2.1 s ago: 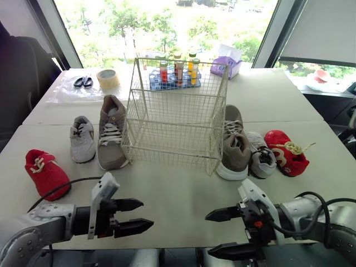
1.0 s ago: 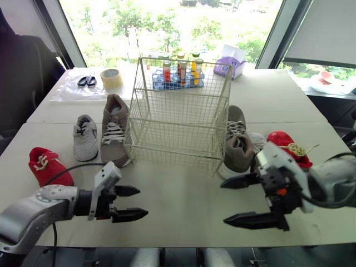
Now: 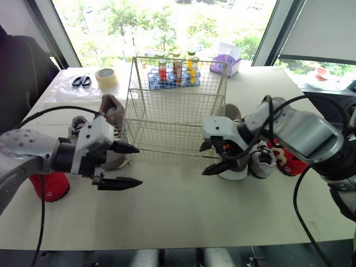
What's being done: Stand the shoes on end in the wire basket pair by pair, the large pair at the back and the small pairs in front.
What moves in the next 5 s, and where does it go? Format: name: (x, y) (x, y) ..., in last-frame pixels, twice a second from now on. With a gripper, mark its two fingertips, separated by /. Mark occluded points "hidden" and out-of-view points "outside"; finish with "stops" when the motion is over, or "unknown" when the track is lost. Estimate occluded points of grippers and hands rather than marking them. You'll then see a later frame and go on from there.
white wire basket: (176, 118) (170, 114) (168, 114) (169, 117) stops
large grey-brown sneaker: (234, 143) (231, 142) (230, 142) (230, 142) (230, 142) (230, 142) (230, 142) (230, 142) (229, 142) (298, 47) (225, 22)
small white shoe: (260, 155) (260, 155) (260, 155) (260, 155) (260, 155) (260, 155) (260, 155) (260, 155) (258, 156) (274, 144) (274, 144)
small red shoe: (286, 154) (284, 153) (284, 153) (284, 153) (284, 153) (284, 153) (284, 153) (284, 153) (284, 153) (305, 149) (305, 149)
left gripper: (140, 151)/(143, 182) (145, 150)/(147, 184) (148, 149)/(150, 183) (149, 146)/(152, 179) (149, 145)/(154, 175) (151, 152)/(159, 180) (153, 161)/(166, 186) (155, 170)/(172, 192) (161, 168)/(177, 189) (159, 166)/(167, 183) (89, 31)/(93, 33)
right gripper: (199, 151)/(201, 174) (202, 150)/(212, 158) (203, 150)/(210, 152) (201, 153)/(204, 159) (198, 145)/(199, 163) (208, 144)/(205, 160) (221, 146)/(213, 156) (233, 147)/(220, 152) (234, 147)/(225, 153) (306, 61)/(299, 70) (257, 6)/(251, 16)

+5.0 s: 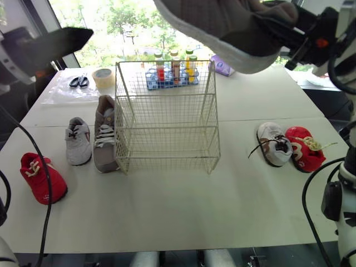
large grey-brown sneaker: (225, 22) (171, 57) (163, 72) (164, 60) (178, 28) (179, 40) (185, 42) (192, 30) (192, 10) (201, 32) (198, 55)
left gripper: (89, 31)/(93, 33) (111, 64)/(116, 65) (117, 72)/(124, 72) (122, 66)/(129, 62) (131, 55)/(136, 46) (136, 69)/(140, 62) (139, 73)/(144, 66) (145, 84)/(152, 81) (146, 98)/(158, 102) (129, 112)/(142, 123) (126, 118)/(139, 130)
right gripper: (257, 6)/(251, 16) (219, 47)/(213, 61) (209, 66)/(204, 80) (230, 74)/(230, 77) (257, 73)/(262, 59) (199, 70)/(196, 63) (199, 55)/(197, 45) (212, 30)/(210, 23) (224, 5)/(224, 4) (217, 31)/(209, 36) (210, 42)/(202, 59)

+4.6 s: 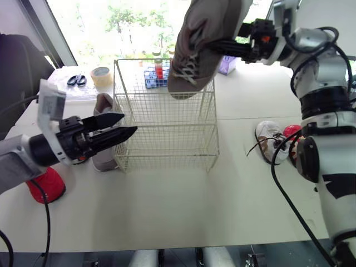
white wire basket: (168, 118) (168, 119) (167, 119) (167, 119) (167, 119) (168, 119) (171, 118) (174, 118) (177, 118) stops
large grey-brown sneaker: (204, 39) (197, 60) (192, 76) (194, 76) (194, 76) (195, 77) (197, 77) (201, 77) (205, 76) stops
large grey-brown sneaker: (108, 133) (108, 133) (108, 133) (108, 133) (108, 133) (108, 133) (109, 131) (119, 82) (129, 33) (139, 29) (147, 55)
small white shoe: (274, 144) (274, 144) (274, 144) (274, 144) (274, 144) (274, 144) (274, 144) (277, 145) (281, 146) stops
small red shoe: (305, 149) (305, 149) (305, 149) (305, 149) (305, 149) (305, 149) (305, 149) (308, 151) (311, 153) stops
left gripper: (125, 115)/(138, 127) (126, 119)/(139, 130) (126, 120)/(139, 131) (110, 99)/(119, 107) (92, 92)/(96, 95) (103, 116)/(107, 120) (106, 121)/(110, 125) (109, 75)/(114, 74) (113, 29)/(117, 23) (120, 28)/(129, 24) (129, 57)/(144, 58)
right gripper: (214, 39)/(204, 46) (209, 43)/(201, 63) (211, 43)/(204, 73) (231, 34)/(228, 72) (224, 77)/(228, 120) (207, 129)/(213, 169) (206, 121)/(208, 162) (222, 106)/(222, 141) (238, 91)/(235, 121) (245, 88)/(241, 115) (246, 93)/(240, 119)

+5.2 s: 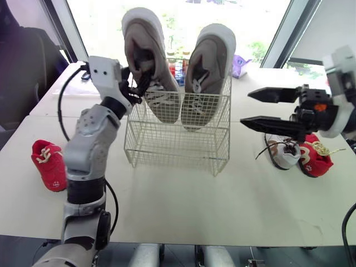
white wire basket: (178, 118) (178, 118) (176, 118) (173, 119) (170, 119) stops
large grey-brown sneaker: (207, 76) (208, 78) (205, 80) (200, 80) (198, 79) stops
large grey-brown sneaker: (151, 66) (152, 72) (151, 77) (147, 79) (143, 78) stops
small white shoe: (282, 147) (282, 147) (280, 146) (279, 138) (285, 118) (308, 35) (212, 39) (188, 62) (179, 34) (184, 15) (202, 24)
small white shoe: hidden hidden (88, 136) (85, 138) (84, 140) (82, 140) (80, 140) (80, 140) (80, 140) hidden (80, 140)
small red shoe: (313, 154) (313, 154) (310, 153) (306, 151) (305, 150) stops
left gripper: (132, 68)/(151, 72) (145, 106)/(162, 120) (164, 138)/(181, 157) (176, 150)/(193, 169) (164, 147)/(179, 164) (142, 102)/(152, 115) (134, 68)/(143, 71) (140, 66)/(149, 66) (134, 41)/(141, 35) (145, 26)/(152, 16) (166, 40)/(174, 32)
right gripper: (247, 95)/(240, 121) (271, 105)/(255, 119) (290, 127)/(269, 132) (296, 143)/(277, 144) (295, 121)/(279, 124) (317, 45)/(302, 55) (234, 51)/(223, 68) (225, 74)/(216, 93) (238, 69)/(233, 71) (225, 39)/(222, 28) (212, 12)/(207, 3)

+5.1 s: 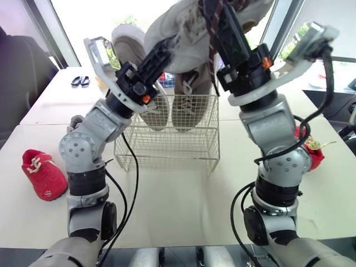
white wire basket: (169, 120) (169, 120) (169, 120) (169, 120) (169, 120) (169, 120) (170, 119) (172, 119) (172, 119) (172, 119) (176, 119)
large grey-brown sneaker: (196, 78) (196, 78) (196, 78) (196, 78) (196, 78) (196, 78) (199, 78) (204, 77) stops
large grey-brown sneaker: (141, 78) (141, 78) (141, 78) (141, 78) (141, 78) (141, 78) (143, 77) (146, 76) (146, 76) (146, 76) (149, 76)
small white shoe: (206, 27) (203, 31) (211, 75) (196, 112) (195, 120) (195, 123) (197, 123) (200, 123) stops
small white shoe: (80, 140) (80, 140) (80, 140) (80, 140) (80, 140) (80, 140) (81, 139) (83, 137) (89, 131) (102, 113) (80, 55)
small red shoe: (304, 149) (304, 149) (304, 149) hidden hidden (304, 149) (306, 150) (308, 151) (308, 151) (308, 151) (310, 154)
left gripper: (170, 44)/(178, 36) (171, 55)/(180, 50) (152, 116)/(166, 130) (150, 134)/(163, 150) (144, 129)/(157, 145) (126, 115)/(141, 126) (85, 108)/(92, 110) (76, 128)/(81, 131) (85, 126)/(89, 131) (98, 111)/(103, 116) (65, 60)/(72, 56)
right gripper: (211, 8)/(206, 0) (212, 14)/(207, 3) (210, 62)/(203, 77) (202, 93)/(196, 117) (202, 86)/(198, 119) (214, 63)/(212, 99) (215, 92)/(222, 132) (205, 131)/(214, 170) (205, 119)/(209, 159) (211, 118)/(214, 156) (204, 102)/(202, 132)

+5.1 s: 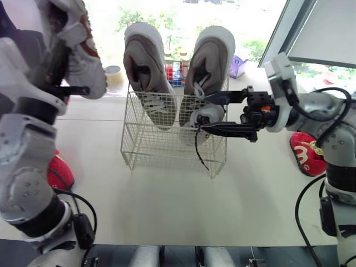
white wire basket: (177, 118) (177, 118) (178, 119) (179, 119) (179, 119) (179, 119) (177, 119) (173, 119) (172, 119) (171, 120) (168, 120)
large grey-brown sneaker: (207, 78) (207, 78) (209, 79) (211, 79) (211, 80) (211, 80) (208, 79) (204, 78) (203, 79) (202, 80) (198, 81)
large grey-brown sneaker: (150, 76) (150, 76) (152, 76) (153, 77) (154, 77) (154, 77) (150, 77) (146, 78) (145, 78) (144, 79) (140, 81)
small white shoe: (202, 123) (202, 123) (203, 123) (204, 123) (205, 123) (205, 123) (202, 123) (199, 123) (199, 123) (197, 123) (194, 123)
small white shoe: (75, 43) (137, 60) (151, 81) (165, 103) (170, 112) (171, 119) (169, 120) (165, 121) (165, 121) (163, 122) (160, 122)
small red shoe: (311, 155) (311, 155) (311, 155) (311, 155) (311, 155) (311, 155) (309, 153) (306, 151) (306, 150) (305, 147) (304, 143)
left gripper: (58, 50)/(66, 43) (118, 62)/(130, 57) (133, 82)/(146, 79) (149, 102)/(161, 100) (146, 107)/(165, 113) (123, 99)/(150, 107) (136, 82)/(159, 98) (156, 131)/(165, 154) (169, 154)/(177, 182) (170, 165)/(182, 194) (165, 151)/(179, 180)
right gripper: (203, 99)/(200, 127) (208, 101)/(205, 126) (209, 107)/(205, 131) (210, 113)/(206, 136) (209, 116)/(206, 139) (215, 110)/(212, 132) (270, 88)/(259, 99) (322, 122)/(298, 123) (330, 157)/(305, 155) (315, 151)/(296, 151) (310, 147)/(298, 148)

